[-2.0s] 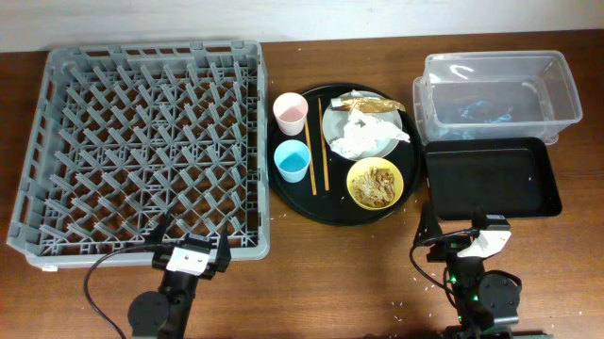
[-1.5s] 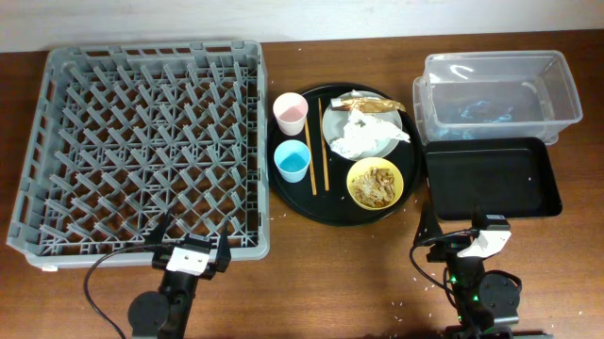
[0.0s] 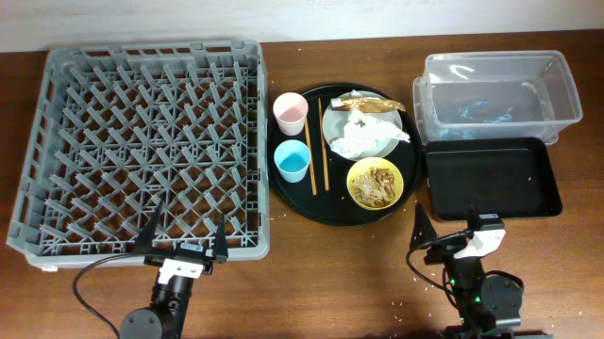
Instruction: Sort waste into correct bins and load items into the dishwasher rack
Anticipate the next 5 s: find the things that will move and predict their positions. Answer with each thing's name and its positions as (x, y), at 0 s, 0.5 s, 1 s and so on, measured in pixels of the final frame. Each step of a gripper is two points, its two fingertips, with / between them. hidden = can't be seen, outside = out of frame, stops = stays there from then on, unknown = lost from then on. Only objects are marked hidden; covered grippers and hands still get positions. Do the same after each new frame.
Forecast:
crumpled white napkin: (366, 135) (366, 135) (366, 135) (366, 135) (366, 135) (364, 136) (373, 133) (411, 122) (449, 111) (479, 102) (479, 102)
robot's left gripper: (163, 201)/(219, 212) (137, 170)/(204, 184) (149, 109)/(209, 127) (183, 113)/(230, 128) (192, 123)/(235, 136) stops
robot's right gripper: (419, 205)/(465, 201) (434, 193)/(492, 177) (414, 133)/(466, 119) (345, 106)/(385, 94) (347, 132)/(384, 124) (351, 134)/(373, 127) (371, 116)/(371, 116) (487, 60)/(487, 60) (442, 76)/(485, 84) (337, 92)/(367, 72) (346, 113)/(370, 89)

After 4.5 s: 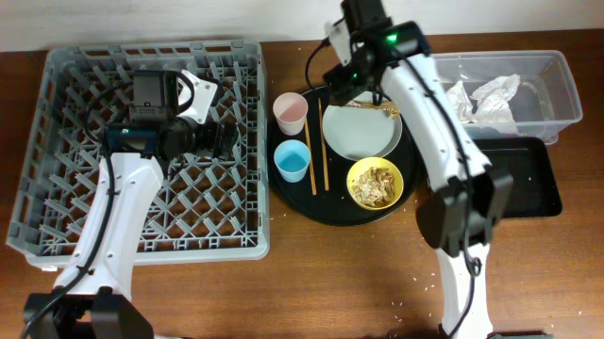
gold foil wrapper: (368, 105) (368, 105) hidden (498, 69) (480, 88) (468, 102) (469, 105) (470, 106) (470, 106) hidden (470, 106)
yellow bowl: (375, 184) (375, 184) (375, 184) (375, 184) (375, 184) (375, 184) (375, 184) (375, 184) (375, 184) (418, 171) (449, 161)
brown food scraps: (375, 186) (375, 186) (375, 186) (375, 186) (375, 186) (375, 186) (375, 186) (375, 186) (375, 186) (418, 174) (454, 171)
robot's right gripper: (337, 92)/(367, 72) (346, 113)/(370, 89) (362, 103)/(363, 101) (423, 47)/(423, 47) (469, 78)/(482, 85) (442, 72)/(460, 77) (363, 138)/(383, 136) (345, 191)/(360, 185) (350, 195)/(350, 195) (382, 171)/(382, 171) (430, 159)/(431, 159)

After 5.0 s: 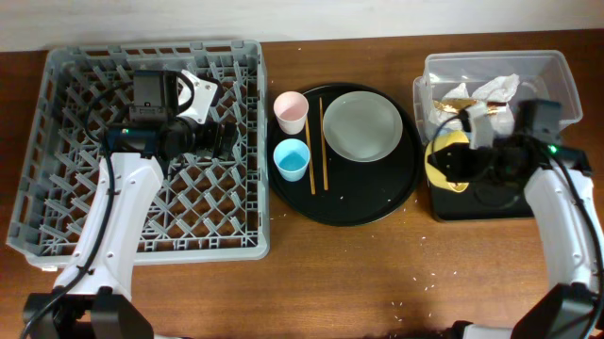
yellow bowl: (449, 161) (458, 156) (479, 165) (476, 169) (462, 162) (403, 164) (372, 189) (377, 184) stops
brown food scraps: (454, 171) (465, 184) (475, 194) stops
blue cup: (293, 161) (293, 161) (293, 161) (293, 161) (293, 161) (293, 161) (293, 161) (293, 161) (293, 161) (293, 161) (314, 144)
robot's left gripper: (192, 124)/(235, 136) (192, 124)/(235, 136) (192, 124)/(235, 136) (192, 124)/(235, 136) (192, 124)/(235, 136) (192, 124)/(235, 136) (192, 124)/(235, 136) (191, 124)/(235, 136) (191, 130)/(234, 142) (160, 97)/(210, 99) (166, 108)/(215, 109)
robot's right gripper: (430, 159)/(431, 159) (453, 153)/(453, 153) (483, 156)/(482, 156) (480, 157)/(480, 157) (465, 153)/(465, 153) (413, 152)/(413, 152) (345, 189)/(346, 189) (353, 189)/(355, 189) (309, 129)/(333, 126) (303, 155)/(314, 157) (325, 158)/(325, 158)

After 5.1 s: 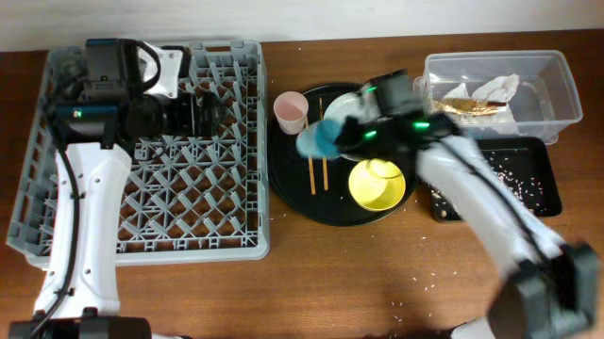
blue cup: (319, 139) (305, 120) (263, 118) (260, 118) (261, 119) (249, 112) (214, 129) (224, 171) (228, 195) (233, 199) (235, 202)
robot's left gripper: (183, 109)/(228, 111) (266, 119)/(268, 107) (270, 120)/(266, 104) (268, 119)/(264, 104) (269, 119)/(265, 106) (258, 115)/(254, 102) (206, 132)/(220, 120) (203, 165)/(235, 164) (210, 188)/(240, 188) (207, 191)/(251, 190) (209, 130)/(259, 127)
robot's right gripper: (338, 141)/(339, 141) (321, 121)/(321, 121) (274, 116)/(274, 116) (272, 117)/(272, 117) (270, 113)/(273, 113) (276, 110)/(291, 112) (360, 130)/(381, 145) (380, 153)/(411, 164) (382, 153)/(413, 165) (382, 155)/(413, 166) (381, 143)/(406, 151)

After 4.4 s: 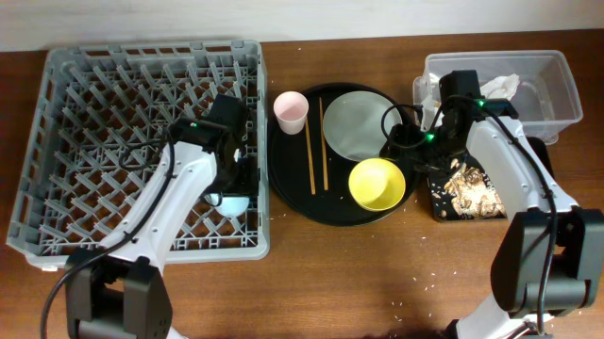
pink cup: (291, 113) (291, 113) (291, 113) (299, 112) (310, 112) (324, 113) (350, 121) (327, 140) (300, 137) (299, 129) (290, 133)
robot's left gripper: (209, 192)/(248, 191) (210, 143)/(257, 141) (188, 126)/(236, 116) (188, 132)/(236, 123) (188, 132)/(236, 123) (197, 133)/(244, 122) (238, 126)/(271, 118) (277, 123)/(283, 114) (293, 130)/(295, 119) (296, 133)/(299, 123) (294, 134)/(298, 125)
robot's right gripper: (382, 155)/(413, 166) (383, 152)/(409, 161) (312, 93)/(340, 100) (304, 101)/(321, 106) (308, 113)/(310, 114) (354, 109)/(354, 109) (366, 123)/(366, 123) (339, 138)/(339, 138) (313, 134)/(313, 134) (312, 126)/(312, 126) (296, 134)/(296, 134)

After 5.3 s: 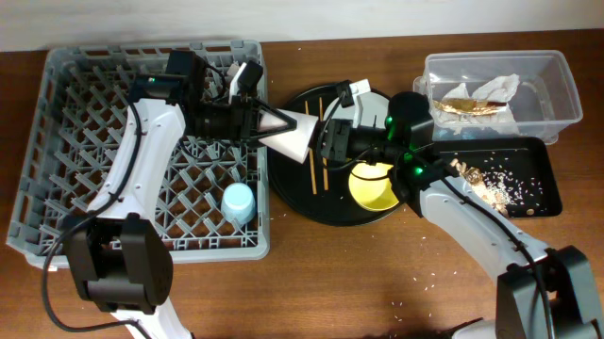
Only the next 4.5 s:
pink cup: (289, 136) (281, 128) (260, 136) (239, 143) (233, 150) stops
robot's left gripper: (293, 132)/(295, 124) (282, 123)/(284, 117) (223, 116)/(242, 111) (218, 131)/(248, 135) (220, 139)/(249, 144) (222, 127)/(264, 132) (235, 107)/(272, 110) (326, 148)/(358, 155) (336, 177)/(362, 181) (346, 190)/(361, 193)
robot's right gripper: (295, 134)/(297, 133) (292, 136)/(306, 138) (324, 138)/(338, 149) (326, 157)/(344, 163) (326, 163)/(345, 165) (330, 166)/(349, 168) (401, 163)/(444, 168) (446, 163)/(493, 187) (448, 168)/(495, 193) (448, 171)/(496, 196)

